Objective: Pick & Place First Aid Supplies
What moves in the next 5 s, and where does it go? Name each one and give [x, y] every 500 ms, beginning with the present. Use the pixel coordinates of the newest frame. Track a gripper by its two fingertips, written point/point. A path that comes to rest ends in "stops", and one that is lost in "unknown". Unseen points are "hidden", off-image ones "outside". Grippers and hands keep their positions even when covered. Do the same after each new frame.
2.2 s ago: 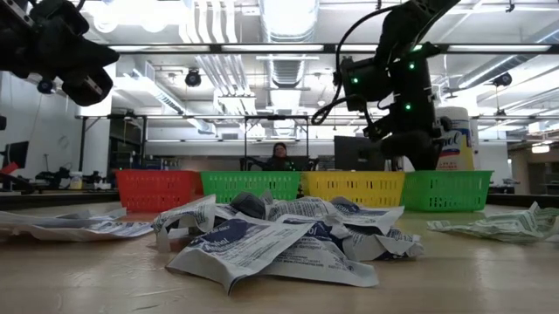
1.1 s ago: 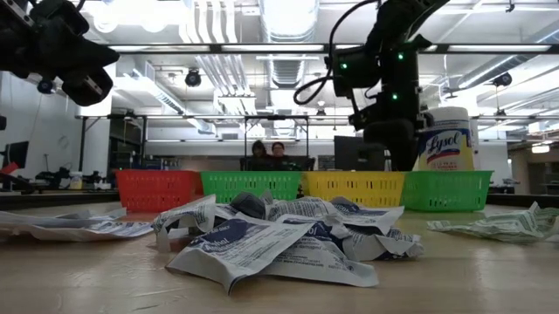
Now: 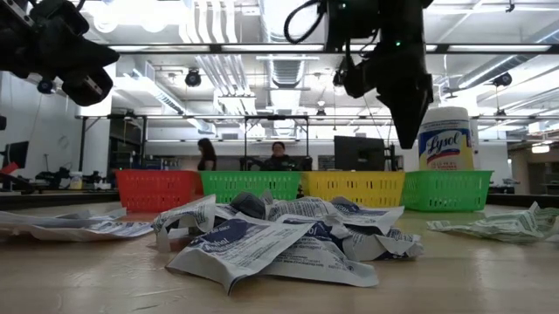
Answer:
small flat wipe packet: hidden hidden hidden hidden hidden hidden hidden [364, 207] [386, 155] [409, 104] [426, 119]
robot's right gripper: [406, 148]/[407, 149] [367, 129]/[367, 131] [355, 111]/[353, 114] [361, 170]/[357, 173] [354, 212]/[350, 211] [342, 233]/[339, 230] [344, 227]/[343, 226] [367, 204]/[366, 204] [404, 133]/[404, 133] [417, 94]/[417, 94] [437, 118]/[437, 117]

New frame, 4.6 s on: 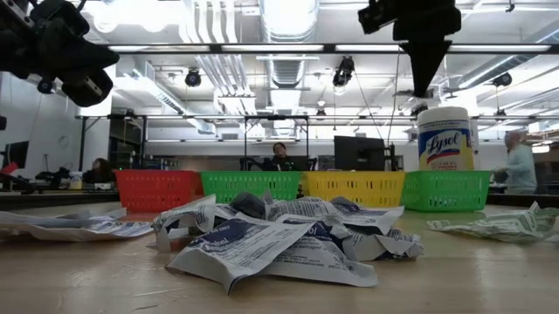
small flat wipe packet: [413, 93] [429, 126] [429, 143] [425, 156] [421, 169] [422, 175] hidden hidden hidden hidden hidden
robot's right gripper: [420, 96]/[420, 96] [439, 124]/[439, 124] [420, 145]/[420, 145] [407, 151]/[407, 151] [420, 168]/[420, 168] [429, 182]/[429, 182] [428, 185]/[428, 185] [428, 188]/[432, 186] [419, 161]/[421, 160] [385, 126]/[386, 127] [367, 101]/[367, 103]

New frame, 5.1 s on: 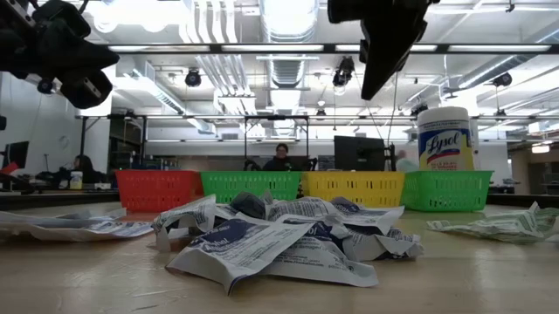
alcohol antiseptic packet with blue label: [312, 254] [312, 254] [312, 254] [312, 254] [312, 254] [312, 254] [312, 254] [319, 254] [327, 255] [335, 256] [338, 259]
white packet with drug facts text: [301, 214] [301, 214] [301, 214] [301, 214] [301, 214] [302, 213] [302, 212] [300, 209] [296, 206] stops
robot's right gripper: [366, 96]/[365, 98] [362, 81]/[360, 84] [361, 65]/[359, 70] [382, 58]/[377, 63] [391, 137]/[385, 141] [391, 149]/[377, 160] [398, 214]/[383, 219] [376, 170]/[364, 182] [374, 211]/[363, 218] [372, 236]/[364, 237] [370, 231]/[366, 231]

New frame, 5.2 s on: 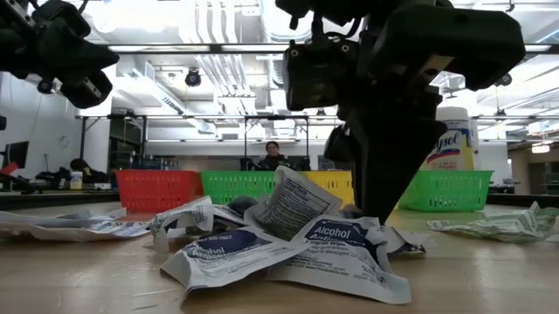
white and blue alcohol wipe packet: [362, 224] [367, 163] [384, 126] [401, 89] [416, 67] [421, 103] [426, 139] [434, 170] hidden hidden hidden
crumpled white and blue packet: [388, 242] [404, 241] stops
robot's right gripper: [371, 231]/[368, 231] [375, 160]/[374, 161] [377, 20]/[377, 20] [404, 53]/[404, 53] [420, 62]/[420, 62] [420, 85]/[420, 85] [428, 121]/[428, 121] [440, 168]/[440, 168] [435, 179]/[435, 179] [432, 179]/[434, 179] [410, 142]/[412, 144]

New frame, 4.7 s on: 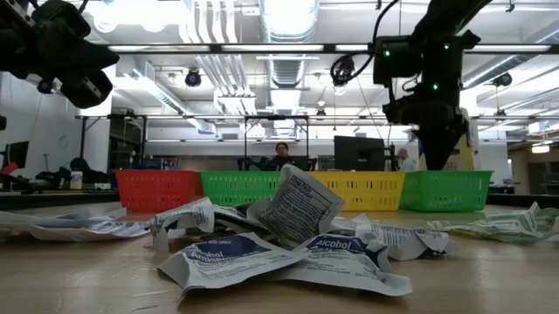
robot's right gripper: [430, 174]/[433, 173] [397, 113]/[398, 117] [390, 38]/[388, 43] outside outside [352, 49]/[346, 54] [324, 144]/[312, 149] [325, 157]/[311, 162] [328, 205]/[314, 203] [333, 211]/[322, 209] [335, 212]/[324, 210]

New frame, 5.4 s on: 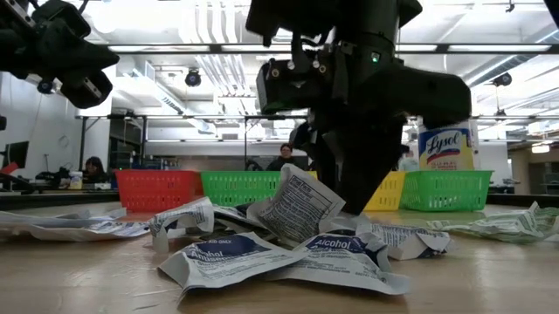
small crumpled wipe packet: hidden hidden [339, 215] [349, 186] [370, 153] [394, 128] [418, 103] [456, 108] [426, 128] [427, 155] hidden
robot's right gripper: [341, 232]/[331, 229] [339, 238]/[333, 235] [342, 225]/[342, 225] [360, 190]/[359, 190] [383, 128]/[383, 128] [386, 125]/[386, 125] [436, 99]/[436, 99] [473, 106]/[473, 106] [436, 127]/[436, 127] [436, 153]/[436, 153] [444, 179]/[444, 178]

